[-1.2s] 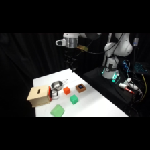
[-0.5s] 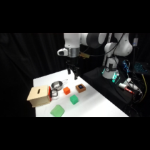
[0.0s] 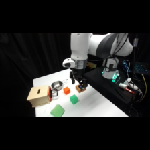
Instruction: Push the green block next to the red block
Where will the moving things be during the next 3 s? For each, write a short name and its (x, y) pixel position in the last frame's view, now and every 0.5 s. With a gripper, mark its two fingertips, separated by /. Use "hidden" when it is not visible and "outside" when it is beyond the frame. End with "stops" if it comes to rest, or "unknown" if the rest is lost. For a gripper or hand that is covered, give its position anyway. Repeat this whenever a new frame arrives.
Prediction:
green cube block: (74, 100) (74, 100) (74, 99) (73, 98) (71, 97) (69, 92) (68, 92)
black robot gripper: (73, 84)/(82, 90) (75, 92)/(83, 100) (76, 100)/(84, 109) (74, 100)/(81, 109) (73, 99)/(78, 108) (70, 94)/(74, 101) (69, 92)/(75, 99)

